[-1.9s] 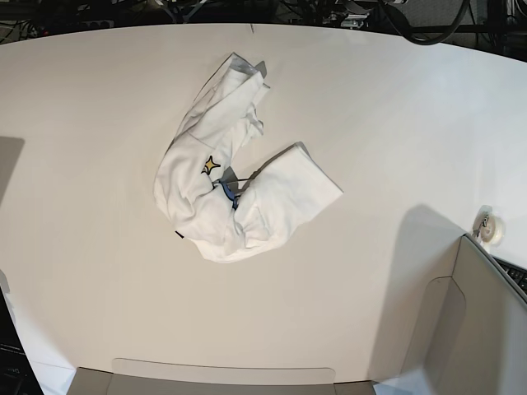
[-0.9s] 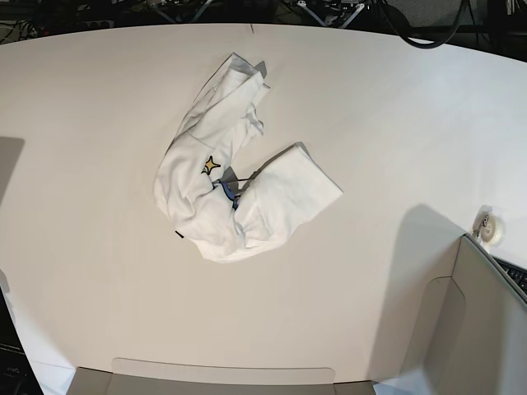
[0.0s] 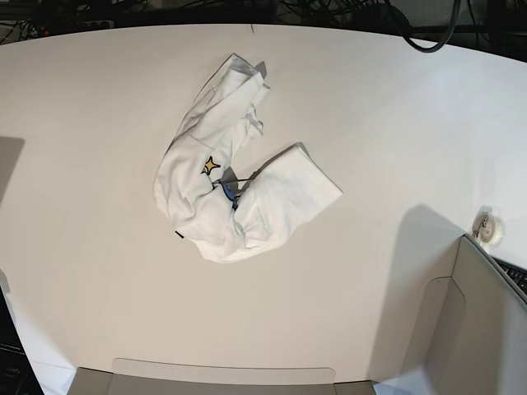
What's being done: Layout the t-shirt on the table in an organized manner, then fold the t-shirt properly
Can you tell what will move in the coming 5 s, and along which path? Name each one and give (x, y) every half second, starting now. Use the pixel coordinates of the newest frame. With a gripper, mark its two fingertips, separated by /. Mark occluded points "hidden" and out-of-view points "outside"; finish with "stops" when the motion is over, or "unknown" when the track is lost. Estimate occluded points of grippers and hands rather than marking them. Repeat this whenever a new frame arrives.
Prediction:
white printed t-shirt: (236, 176) (236, 176) (236, 176) (236, 176) (236, 176) (236, 176) (236, 176) (236, 176) (236, 176) (236, 176) (245, 164)
robot's left gripper: outside outside (328, 60)/(328, 60) (325, 123)/(324, 123) (325, 125)/(325, 125) (337, 112)/(337, 112) (339, 136)/(330, 132) (336, 138)/(326, 134) (336, 138)/(326, 134) (337, 146)/(327, 142) (340, 205)/(330, 201)
robot's right gripper: outside outside (160, 21)/(160, 21) (158, 37)/(158, 37) (159, 51)/(159, 51) (154, 73)/(154, 73) (154, 181)/(129, 181) (122, 205)/(107, 196) (139, 196)/(129, 184) (169, 193)/(158, 182) (188, 150)/(187, 150)

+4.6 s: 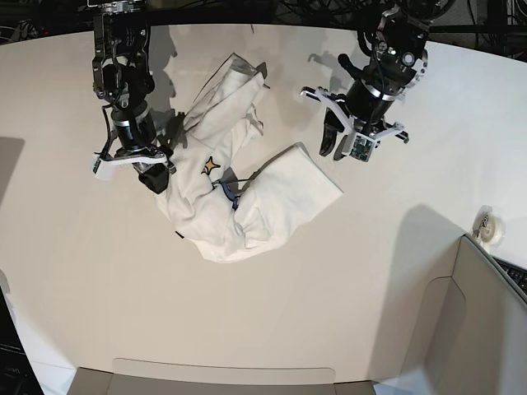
white printed t-shirt: (236, 176) (247, 161) (257, 155) (259, 151) (264, 148) (271, 149) (274, 151) (280, 154) (286, 158) (289, 161) (291, 161)
robot's left gripper: (337, 151)/(328, 147) (334, 215)/(324, 211) (269, 250)/(251, 243) (227, 240)/(215, 223) (194, 218)/(183, 201) (223, 215)/(205, 207) (214, 226)/(194, 224) (221, 216)/(201, 215) (223, 211)/(204, 210) (215, 216)/(195, 216) (233, 215)/(203, 210)
robot's right gripper: (168, 189)/(163, 184) (183, 143)/(182, 143) (206, 121)/(205, 121) (205, 114)/(203, 114) (218, 101)/(216, 101) (225, 105)/(224, 105) (229, 113)/(228, 113) (245, 109)/(243, 110) (252, 111)/(251, 111) (259, 113)/(258, 114) (260, 113)/(258, 114)

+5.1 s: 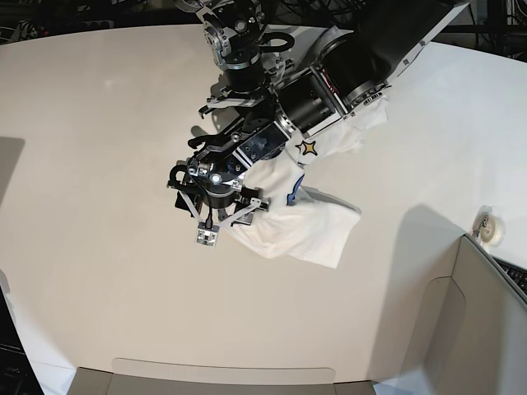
white printed t-shirt: (291, 161) (290, 161) (282, 163) (256, 162) (249, 197) (264, 239) (282, 281) (269, 281) (236, 252) (225, 233) (225, 233)
robot's left gripper: (230, 214)/(200, 208) (212, 207)/(206, 205) (194, 207)/(192, 207) (229, 281)/(227, 281) (264, 321)/(262, 321) outside outside outside (380, 307)/(364, 317) (296, 250)/(281, 261) (290, 235)/(279, 250)
robot's right gripper: (260, 113)/(259, 114) (258, 113)/(257, 114) (239, 122)/(238, 122) (166, 155)/(164, 155) (156, 211)/(155, 211) (154, 308)/(152, 308) outside outside (195, 225)/(194, 225) (178, 151)/(177, 152) (177, 153)/(176, 154)

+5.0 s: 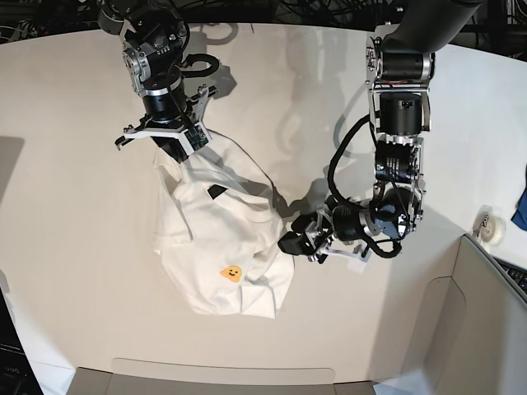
white printed t-shirt: (225, 233) (225, 233) (225, 233) (244, 253) (271, 280) (307, 303) (381, 310) (455, 316) (442, 305) (402, 293) (337, 279)
robot's left gripper: (290, 235)/(279, 250) (284, 233)/(275, 249) (263, 231)/(254, 246) (277, 263)/(277, 264) (306, 346)/(306, 347) outside outside outside outside outside outside
robot's right gripper: (177, 153)/(176, 154) (177, 152)/(176, 153) (178, 152)/(176, 153) (168, 166)/(167, 167) (200, 252)/(198, 253) (261, 342)/(260, 342) (334, 385)/(332, 386) outside outside outside outside

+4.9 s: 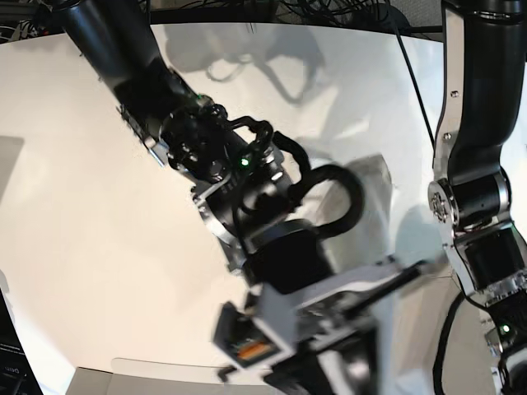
white printed t-shirt: (344, 281) (308, 269) (289, 251) (291, 234) (286, 232) (284, 230) (283, 230) (283, 230) (283, 230) (283, 229) (295, 254)
robot's left gripper: outside outside outside (442, 257)/(435, 262) (315, 184)/(300, 172) (315, 242)/(295, 232) (329, 238)/(305, 231) (307, 224)/(285, 220) (304, 226)/(283, 221) (283, 210)/(282, 209) (323, 266)/(323, 266)
robot's right gripper: outside outside outside (255, 366)/(252, 366) (251, 342)/(249, 342) (236, 337)/(234, 338) (235, 334)/(233, 334) (236, 334)/(234, 334) (238, 334)/(237, 334) (241, 326)/(239, 327) (245, 329)/(243, 330)

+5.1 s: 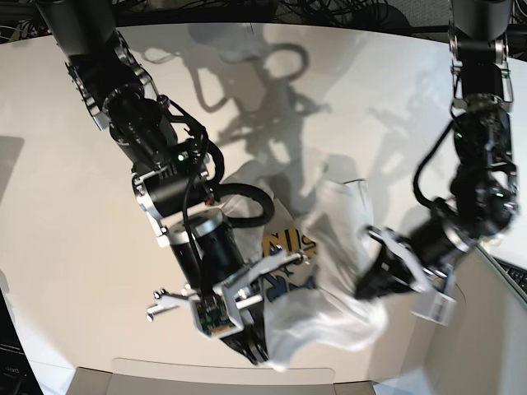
white printed t-shirt: (298, 260) (366, 308) (406, 308) (450, 290) (448, 241) (344, 193) (322, 185) (320, 187) (317, 184) (311, 177) (305, 169)
robot's left gripper: (347, 284)/(346, 284) outside outside outside outside (356, 392)/(355, 392) (242, 317)/(241, 317) (188, 291)/(187, 291) (275, 350)/(274, 350) (278, 337)/(278, 337) (204, 270)/(203, 269)
robot's right gripper: (258, 344)/(256, 345) outside outside outside outside (342, 393)/outside (201, 250)/(200, 251) (178, 214)/(176, 214) (335, 193)/(334, 194) (360, 181)/(359, 182) (233, 177)/(232, 178)

